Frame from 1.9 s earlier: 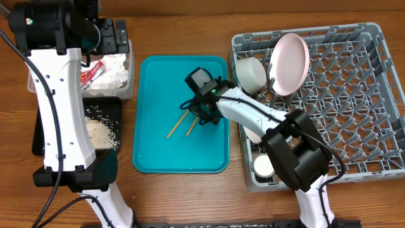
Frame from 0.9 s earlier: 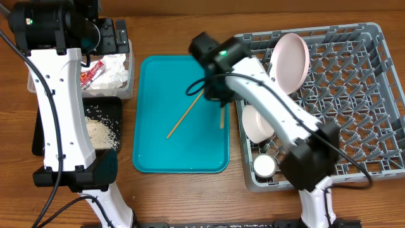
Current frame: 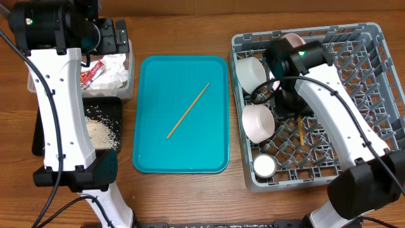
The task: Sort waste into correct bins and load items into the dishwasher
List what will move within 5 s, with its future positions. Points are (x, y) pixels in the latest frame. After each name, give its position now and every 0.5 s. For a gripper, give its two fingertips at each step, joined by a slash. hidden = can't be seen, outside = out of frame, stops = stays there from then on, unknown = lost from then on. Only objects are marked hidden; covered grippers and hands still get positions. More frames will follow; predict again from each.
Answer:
wooden chopstick: (298, 110) (285, 122) (285, 122) (285, 122) (285, 122) (285, 122) (285, 122) (285, 122) (282, 124) stops
wooden chopstick: (188, 111) (188, 111) (188, 111) (188, 111) (191, 117) (218, 121) (251, 124) (283, 127) (292, 136) (293, 142) (293, 142)
robot's right gripper: (302, 115)/(311, 113) (261, 81)/(276, 80) (193, 83)/(207, 87) (196, 99)/(205, 102) (197, 109)/(198, 109) (199, 100)/(199, 100) (256, 91)/(256, 91) (290, 100)/(290, 100) (296, 113)/(308, 110) (284, 94)/(324, 88) (292, 110)/(333, 102)

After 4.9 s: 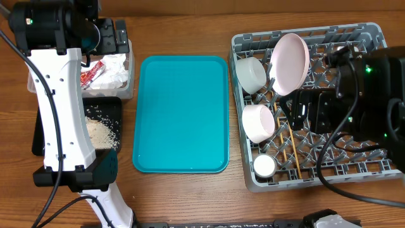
robot's left gripper: (84, 48)/(124, 43) (84, 48)/(124, 43) (84, 48)/(124, 43) (84, 48)/(124, 43) (84, 48)/(124, 43) (84, 48)/(124, 43) (84, 48)/(124, 43) (72, 78)/(117, 72) (62, 98)/(110, 93) (103, 131)/(139, 130) (109, 135)/(143, 134)
robot's right gripper: (293, 111)/(335, 103) (301, 87)/(344, 74) (302, 109)/(342, 98) (291, 128)/(326, 117) (292, 132)/(327, 124) stops

